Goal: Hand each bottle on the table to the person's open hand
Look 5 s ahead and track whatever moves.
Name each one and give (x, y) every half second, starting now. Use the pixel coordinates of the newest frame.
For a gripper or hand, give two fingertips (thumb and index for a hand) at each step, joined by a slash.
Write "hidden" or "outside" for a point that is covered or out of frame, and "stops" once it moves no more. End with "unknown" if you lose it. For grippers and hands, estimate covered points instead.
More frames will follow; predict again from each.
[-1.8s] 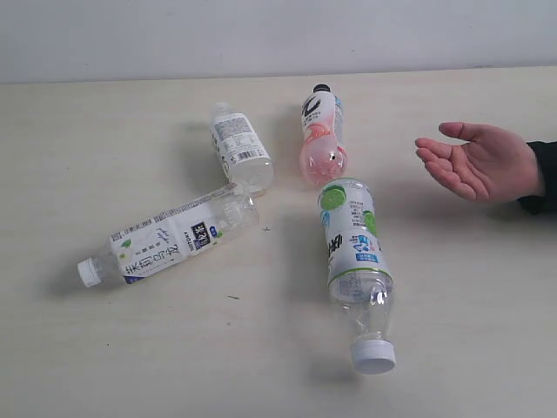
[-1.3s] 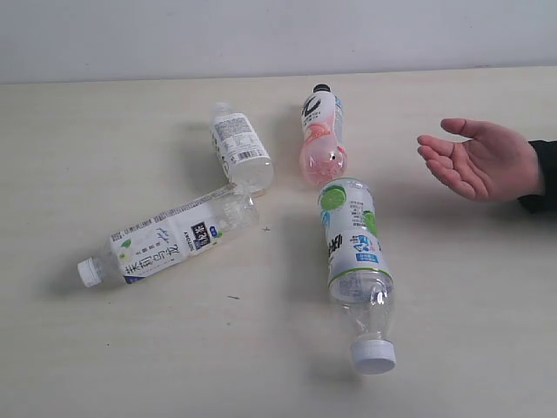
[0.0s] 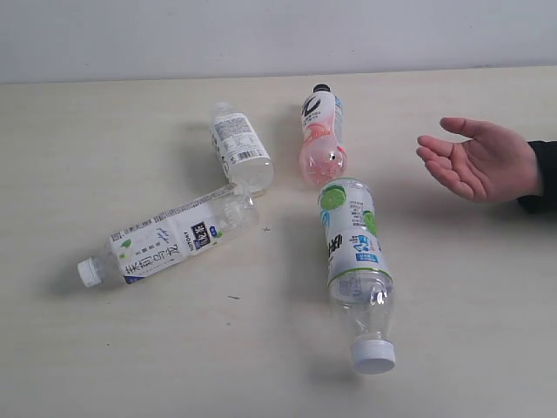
robot's left gripper: outside outside outside outside (13, 108)/(14, 108) (140, 125)/(166, 135) (171, 105)/(210, 141) (173, 108)/(190, 161) (167, 120)/(185, 176) (164, 181)/(180, 235) (176, 190)/(195, 242)

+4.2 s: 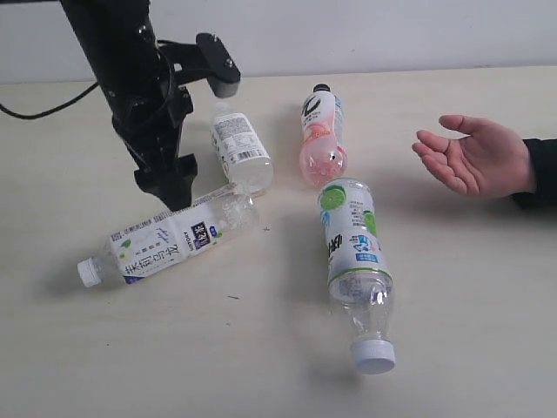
clear tea bottle with white and blue label: (170, 237) (170, 237) (170, 237) (164, 239) (148, 232) (192, 205) (332, 171) (459, 132) (475, 145) (479, 141) (479, 149)
person's hand: (439, 120)/(417, 134) (442, 118)/(414, 133) (446, 116)/(410, 133) (443, 120)/(406, 137) (440, 125)/(403, 142) (440, 126)/(403, 144) (440, 127)/(403, 146) (441, 127)/(404, 146) (442, 130)/(405, 149) stops
robot's left gripper: (164, 154)/(181, 209) (173, 187)/(190, 240) (177, 193)/(196, 245) (182, 213)/(201, 260) (162, 232)/(171, 271) (165, 175)/(208, 203) (365, 149)/(437, 159) (448, 104)/(518, 89) (445, 138)/(499, 114) (447, 132)/(498, 106) (446, 141)/(497, 115)

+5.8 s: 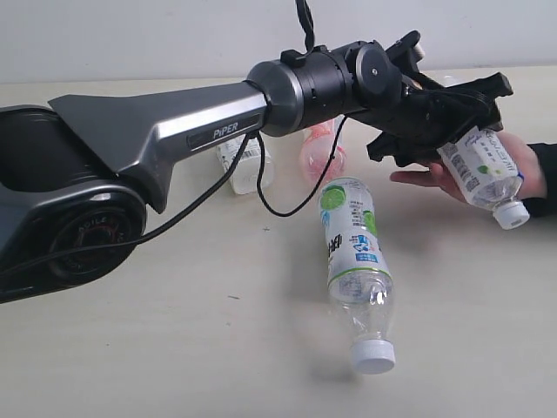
clear tea bottle with white and blue label: (476, 156) (481, 152) (486, 147) (525, 129) hidden hidden hidden hidden hidden hidden hidden
person's hand: (446, 138)/(391, 177) (449, 131)/(398, 162) (452, 125)/(406, 147) (479, 118)/(453, 131) outside outside (513, 82)/(492, 116) (491, 87)/(468, 116) (456, 96)/(429, 116) (434, 102)/(405, 117) (433, 102)/(402, 117)
robot's left gripper: (440, 152)/(498, 124) (441, 152)/(503, 125) (426, 148)/(492, 124) (363, 118)/(435, 120) (353, 114)/(425, 134) (351, 113)/(419, 146) (320, 142)/(386, 178) (281, 142)/(345, 180) (208, 99)/(274, 122) (205, 86)/(270, 105) (224, 75)/(289, 91)

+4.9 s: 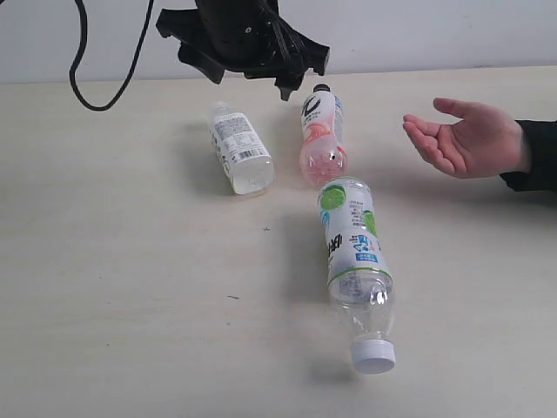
clear bottle with white barcode label: (241, 149) (241, 149) (241, 149) (241, 149) (240, 150) (238, 152) (230, 153) (222, 140) (238, 110) (316, 107) (393, 104)
person's hand: (433, 103)/(404, 118) (429, 101)/(395, 112) (428, 102)/(393, 115) (429, 104)/(393, 120) (429, 104)/(395, 122) (430, 105)/(396, 122) (430, 107)/(396, 125) (430, 109)/(395, 130) (430, 111)/(390, 138) (432, 114)/(392, 141) (433, 117)/(393, 144)
robot's left gripper: (222, 76)/(287, 92) (207, 73)/(280, 72) (216, 131)/(277, 113) (215, 154)/(272, 134) (215, 158)/(270, 139) (220, 162)/(260, 149) (209, 169)/(251, 160) (201, 151)/(247, 146) (214, 114)/(267, 117) (234, 80)/(293, 83) (394, 60)/(463, 34)

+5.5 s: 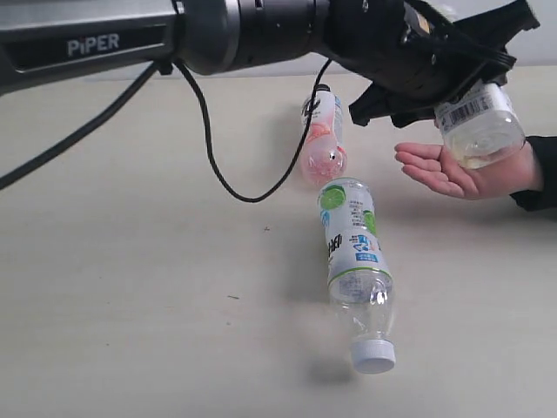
clear bottle with white barcode label: (470, 101) (469, 117) (469, 134) (468, 150) (483, 139) (504, 126) hidden hidden hidden hidden hidden
person's hand: (435, 120)/(395, 147) (437, 122)/(396, 150) (438, 123)/(397, 152) (440, 125)/(399, 155) (449, 113)/(414, 146) (466, 100)/(442, 129) outside outside outside (480, 96)/(461, 122) (439, 110)/(400, 123)
robot's left gripper: (443, 109)/(503, 77) (435, 147)/(488, 119) (429, 158)/(484, 132) (417, 168)/(491, 137) (416, 128)/(494, 111) (434, 100)/(435, 100) (346, 102)/(347, 102) (232, 91)/(233, 91) (53, 66)/(54, 67) outside outside

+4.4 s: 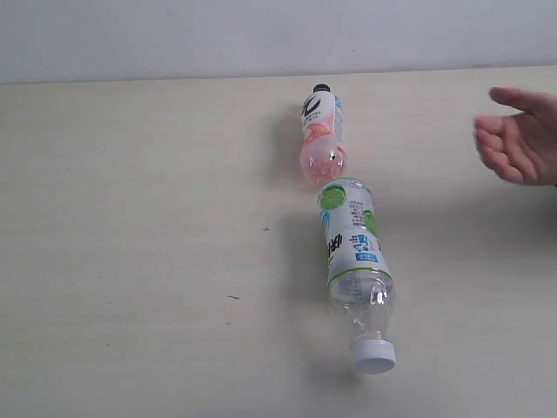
large clear bottle with lime label: (358, 270) (358, 270) (358, 270) (358, 270) (358, 270) (358, 270) (358, 270) (358, 270) (365, 272) (393, 246) (432, 199)
person's hand: (490, 92)/(476, 122) (440, 109)/(401, 122) (436, 114)/(396, 129) (434, 115)/(393, 129) (432, 112)/(392, 124) (432, 113)/(392, 125) (432, 113)/(393, 127) (433, 115)/(394, 128) (434, 117)/(395, 130) stops
robot's right gripper: outside outside outside outside outside (394, 169)/(395, 168) (340, 227)/(397, 221) (324, 238)/(389, 232) (325, 254)/(384, 247) (323, 253)/(369, 250) (356, 147)/(407, 140)

